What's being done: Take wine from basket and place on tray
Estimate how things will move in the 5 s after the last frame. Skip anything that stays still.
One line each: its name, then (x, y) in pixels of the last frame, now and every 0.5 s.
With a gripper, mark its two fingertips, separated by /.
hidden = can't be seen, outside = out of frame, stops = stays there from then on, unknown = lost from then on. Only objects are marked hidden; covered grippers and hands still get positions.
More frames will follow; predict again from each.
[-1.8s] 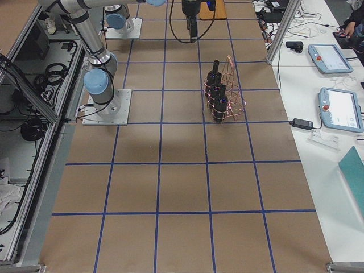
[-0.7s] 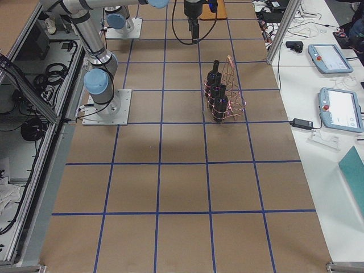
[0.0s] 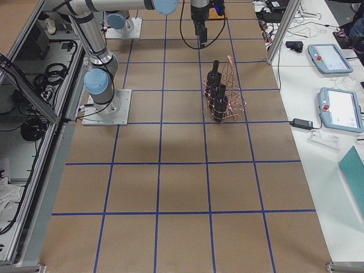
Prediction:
dark wine bottle: (216, 92) (216, 92) (216, 92) (216, 92) (216, 92) (216, 92) (216, 92) (216, 92) (216, 91) (217, 89) (214, 78)
robot's right gripper: (199, 37)/(203, 48) (207, 49)/(213, 61) (211, 59)/(217, 70) (213, 67)/(218, 79) (212, 74)/(217, 85) (214, 79)/(216, 84) (216, 79)/(219, 85) (217, 78)/(220, 85) (217, 79)/(219, 84) (218, 78)/(220, 83) (218, 63)/(220, 68)

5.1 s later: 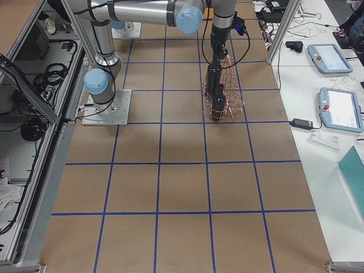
dark wine bottle: (214, 76) (202, 61) (196, 44) (192, 39) (189, 34) (183, 36) (177, 39) stops
robot's right gripper: (215, 59)/(218, 63) (202, 43)/(205, 47) (196, 27)/(198, 31) (195, 18)/(197, 21) (189, 19)/(190, 22) (180, 24)/(181, 27) (176, 25)/(177, 28) (177, 26)/(178, 30) (179, 21)/(182, 29) (180, 18)/(184, 28) (194, 21)/(197, 30)

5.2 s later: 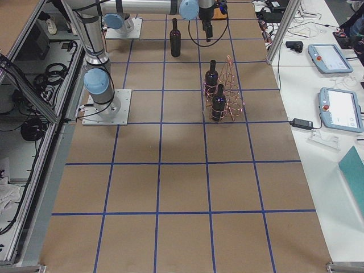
robot's left gripper: outside (178, 9)/(180, 16) (174, 18)/(176, 25) (175, 19)/(177, 27) (175, 21)/(177, 28) (176, 25)/(177, 28) (179, 20)/(180, 23) outside outside outside outside
robot's right gripper: (204, 29)/(207, 39) (212, 41)/(214, 53) (210, 43)/(212, 55) (204, 44)/(205, 55) (202, 44)/(204, 56) (202, 44)/(204, 55) (203, 43)/(205, 54) (201, 44)/(203, 56) stops

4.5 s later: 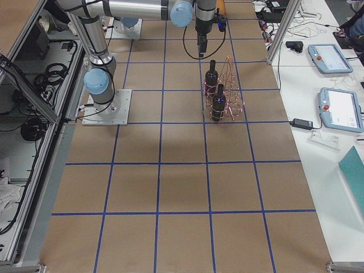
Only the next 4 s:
robot's right gripper: (199, 45)/(201, 57) (200, 45)/(201, 56) (199, 45)/(201, 56) (199, 46)/(200, 57) (199, 44)/(200, 55) (197, 37)/(198, 48) stops

